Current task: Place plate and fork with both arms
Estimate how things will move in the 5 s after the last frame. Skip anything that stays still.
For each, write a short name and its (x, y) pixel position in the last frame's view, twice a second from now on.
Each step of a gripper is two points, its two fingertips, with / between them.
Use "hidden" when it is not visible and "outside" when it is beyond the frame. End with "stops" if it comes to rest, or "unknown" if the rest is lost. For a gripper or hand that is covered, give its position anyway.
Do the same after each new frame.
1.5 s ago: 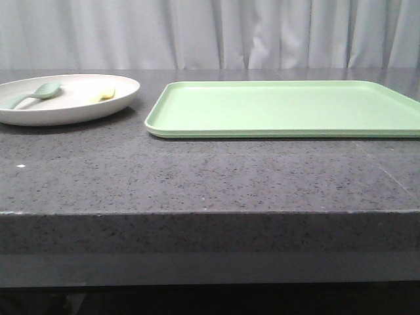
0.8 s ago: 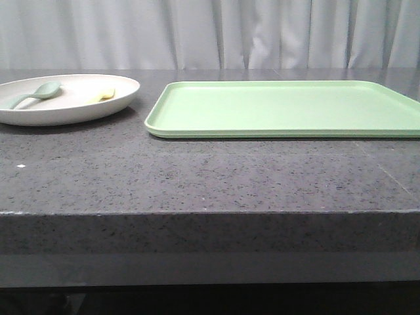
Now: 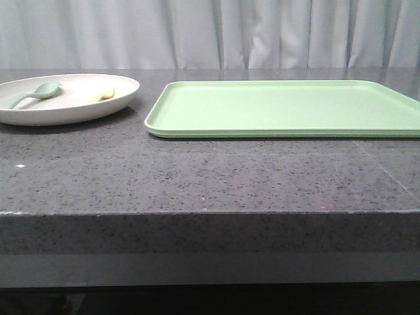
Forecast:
cream round plate: (63, 99) (63, 99) (63, 99) (63, 99) (63, 99) (63, 99) (63, 99) (63, 99) (63, 99) (65, 97) (72, 79)
yellow plastic fork: (98, 96) (98, 96) (98, 96) (98, 96) (98, 96) (98, 96) (98, 96) (98, 96) (98, 96) (100, 97) (110, 77)
pale green spoon: (31, 95) (31, 95) (31, 95) (31, 95) (31, 95) (31, 95) (31, 95) (31, 95) (31, 95) (34, 92) (45, 76)
robot's left gripper: outside outside outside outside outside outside outside outside outside outside (2, 85)/(4, 84)

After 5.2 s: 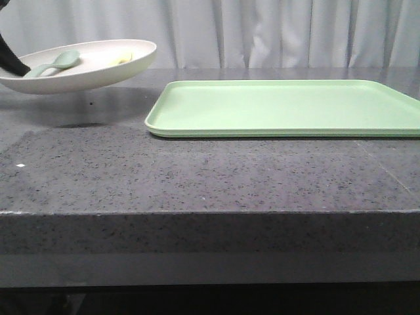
cream round plate: (77, 67) (152, 70) (227, 73) (289, 79) (291, 91) (293, 96) (292, 100) stops
yellow plastic fork: (117, 62) (188, 68) (258, 73) (316, 81) (318, 94) (319, 99) stops
pale green spoon: (52, 65) (119, 68) (186, 71) (242, 76) (247, 86) (248, 91) stops
robot's left gripper: (17, 73)/(19, 72) (98, 74)/(100, 72) (181, 85)/(183, 84) (213, 80)/(215, 78) (216, 91)/(218, 89) (214, 95)/(217, 93) (203, 100)/(227, 87) outside outside outside outside

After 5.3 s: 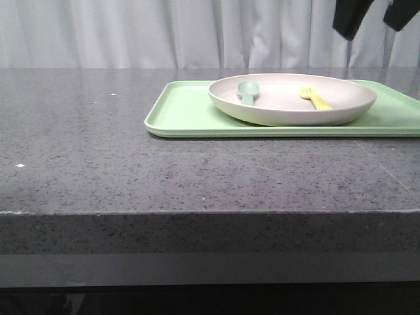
yellow plastic fork: (318, 100) (318, 100) (318, 100) (318, 100) (318, 100) (317, 100) (317, 100) (358, 40) (386, 44) (401, 90) (398, 109)
robot's right gripper: (354, 22)/(396, 19) (314, 63)/(341, 62) (306, 87)/(329, 87) (304, 92)/(327, 93) (306, 92)/(329, 93) (312, 92)/(323, 92) (312, 92)/(322, 92) (334, 28)/(345, 29) (395, 11)/(407, 11) (394, 84)/(406, 85) (387, 99)/(406, 99)

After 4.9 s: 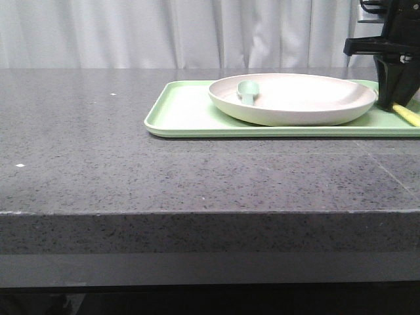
robot's right gripper: (389, 99)/(405, 99) (399, 45)/outside outside outside outside outside outside stops

